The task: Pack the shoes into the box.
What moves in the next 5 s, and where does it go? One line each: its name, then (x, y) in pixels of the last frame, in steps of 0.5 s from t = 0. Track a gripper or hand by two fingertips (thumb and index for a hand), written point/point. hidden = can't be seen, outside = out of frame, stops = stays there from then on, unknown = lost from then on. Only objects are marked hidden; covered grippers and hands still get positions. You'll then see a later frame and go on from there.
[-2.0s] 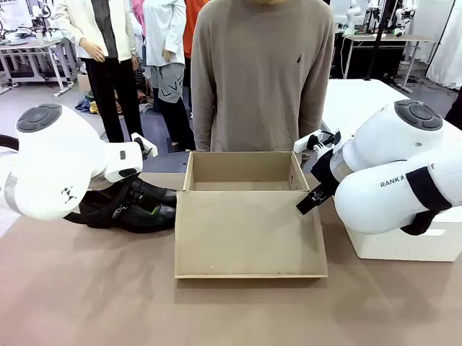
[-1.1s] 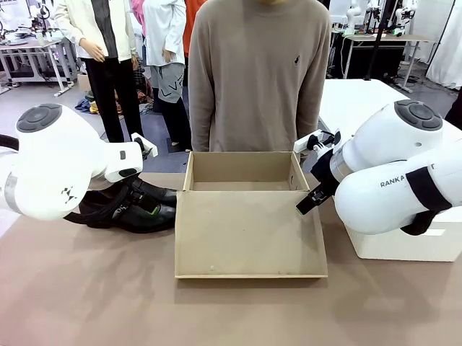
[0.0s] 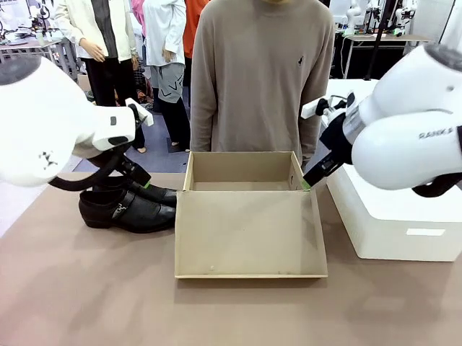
white tissue paper: hidden hidden hidden hidden hidden hidden hidden (406, 123) (352, 86) (317, 90) (270, 103)
hand on the left: outside outside outside outside outside outside outside (250, 145)/(247, 151) (285, 88)/(302, 122) (259, 76)/(267, 90) (213, 85)/(212, 92)
hand on the right: outside outside outside (337, 126)/(344, 133) (357, 142)/(365, 145) (391, 167)/(401, 165) (403, 149)/(415, 146) (406, 75)/(417, 68) (331, 27)/(336, 22) (307, 35)/(313, 28) (287, 68)/(293, 65)
robot's left gripper: (146, 182)/(121, 165) (143, 165)/(118, 147) (136, 157)/(120, 135) (123, 142)/(117, 116) (121, 140)/(114, 116) (121, 140)/(114, 115) (118, 139)/(113, 114) (105, 135)/(108, 111) (97, 135)/(103, 111) (96, 140)/(105, 117) (97, 144)/(106, 124)
robot's right gripper: (331, 167)/(307, 183) (340, 154)/(316, 171) (346, 140)/(328, 158) (350, 129)/(341, 146) (353, 127)/(345, 143) (355, 128)/(347, 144) (355, 128)/(346, 144) (356, 128)/(347, 144) (361, 124)/(349, 140) stops

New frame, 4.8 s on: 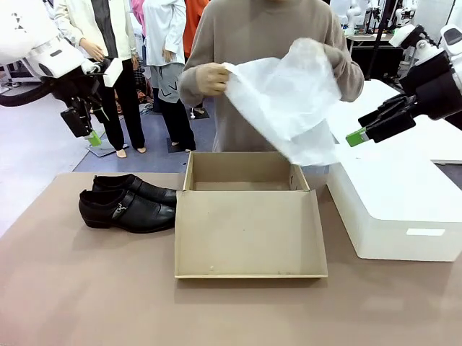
white tissue paper: (287, 102) (244, 106) (244, 139) (245, 172) (247, 164) (248, 194) (248, 201) (248, 208) (248, 213) stops
hand on the left: (227, 66)/(229, 72) (192, 113)/(187, 122) (225, 133)/(228, 145) (258, 152)/(269, 169) (240, 84)/(244, 92) (240, 105)/(236, 117) (254, 139)/(249, 158) (268, 172)/(262, 198) (268, 200)/(260, 230) (250, 218)/(237, 247) (233, 226)/(219, 252)
hand on the right: (297, 48)/(300, 40) (272, 99)/(283, 102) (283, 119)/(287, 123) (295, 138)/(291, 143) (279, 154)/(279, 168) (276, 164)/(280, 174) (267, 170)/(272, 180) (259, 176)/(265, 186) (255, 180)/(261, 190) (257, 180)/(263, 190) (260, 179)/(265, 188)
robot's left gripper: (97, 143)/(105, 121) (98, 143)/(107, 122) (98, 143)/(107, 122) (104, 146)/(112, 128) (106, 155)/(115, 138) (108, 159)/(116, 143) (108, 159)/(116, 143) (112, 165)/(119, 150) (116, 170)/(122, 155) (116, 175)/(123, 161) (116, 179)/(123, 165)

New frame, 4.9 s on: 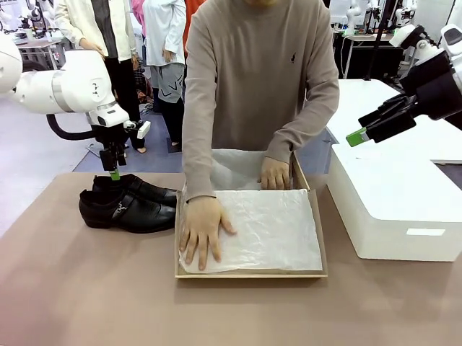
black leather shoe: (137, 192) (137, 192) (137, 192) (137, 192) (137, 192) (137, 189) (137, 187) (135, 187) (127, 175) (119, 152) (131, 139)
hand on the left: (235, 233)/(219, 261) (227, 198)/(218, 218) (219, 163)/(218, 176) (230, 133)/(228, 143) (245, 104)/(240, 112) (206, 151)/(201, 158) outside outside (216, 149)/(213, 154) outside outside
hand on the right: (259, 181)/(264, 190) (262, 171)/(268, 180) (266, 162)/(272, 171) (272, 146)/(280, 154) (278, 129)/(288, 135) (301, 160)/(302, 166) (309, 166)/(313, 173) (314, 171)/(318, 176) (305, 168)/(307, 174) outside outside
robot's left gripper: (116, 178)/(124, 165) (116, 179)/(124, 165) (117, 182)/(125, 168) (118, 186)/(126, 173) (118, 187)/(126, 176) (120, 186)/(124, 181) (122, 184)/(122, 184) (120, 182)/(121, 181) (114, 171)/(114, 171) (96, 144)/(96, 144) (110, 127)/(110, 126)

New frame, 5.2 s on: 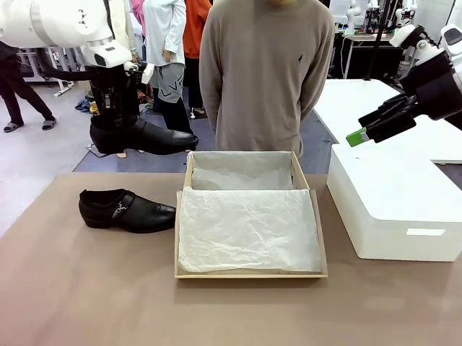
black leather shoe: (141, 137) (152, 138) (165, 140) (178, 141) (198, 144) (220, 148) (232, 150) (237, 150) (243, 153) (243, 159) (243, 164)
robot's left gripper: (120, 127)/(121, 127) (132, 131)/(132, 130) (132, 131)/(132, 131) (151, 134)/(151, 133) (189, 136)/(189, 135) (207, 142)/(207, 142) (207, 144)/(207, 144) (210, 143)/(210, 143) (220, 145)/(220, 145) (222, 151)/(222, 150) (221, 157)/(221, 157)

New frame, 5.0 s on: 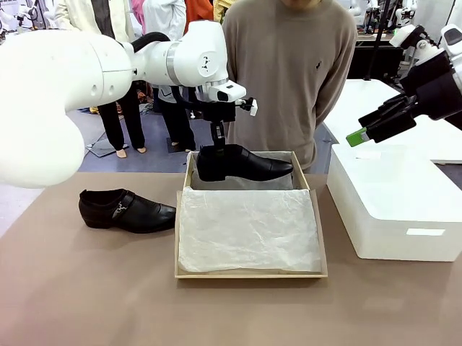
black leather shoe: (243, 164) (240, 169) (238, 174) (236, 179) (235, 184) stops
robot's left gripper: (221, 157)/(221, 157) (219, 162)/(218, 161) (217, 168)/(217, 168) (217, 172)/(216, 170) (217, 165)/(214, 157) (213, 151)/(209, 139) (214, 155)/(210, 144) (214, 155)/(210, 144) (204, 150)/(203, 137) (154, 154)/(160, 138) (118, 155)/(131, 140)

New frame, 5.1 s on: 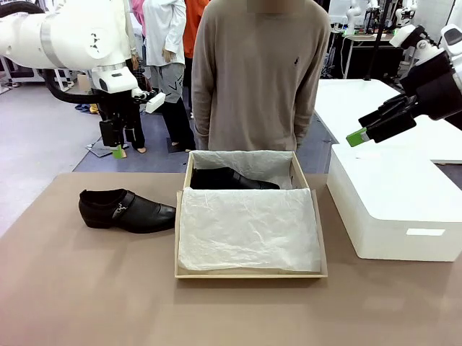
black leather shoe: (235, 185) (235, 185) (235, 185) (235, 184) (237, 178) (240, 173) (244, 178) stops
white tissue paper: (248, 215) (248, 215) (248, 215) (248, 215) (248, 215) (248, 215) (248, 215) (246, 204) (247, 208) (248, 217) (248, 218)
hand on the left: outside (216, 130)/(212, 134) (221, 159)/(221, 167) (218, 177)/(216, 189) (219, 163)/(215, 176) (220, 149)/(214, 164) (197, 139)/(180, 158) (208, 123)/(201, 132) (216, 148)/(207, 160) (227, 174)/(223, 185) (239, 178)/(226, 190)
hand on the right: outside (294, 151)/(300, 164) (253, 129)/(255, 137) (245, 174)/(248, 190) (252, 171)/(250, 185) (258, 168)/(253, 180) (257, 172)/(253, 184) (262, 159)/(263, 177) (277, 154)/(284, 157) (269, 163)/(277, 169) (254, 168)/(257, 187)
robot's left gripper: (118, 156)/(132, 141) (120, 156)/(133, 141) (119, 161)/(131, 146) (113, 174)/(121, 160) (108, 176)/(117, 161) (106, 176)/(116, 162) (107, 176)/(116, 162) (105, 179)/(113, 164) (107, 186)/(114, 169) (106, 189)/(117, 173) (105, 191)/(117, 175)

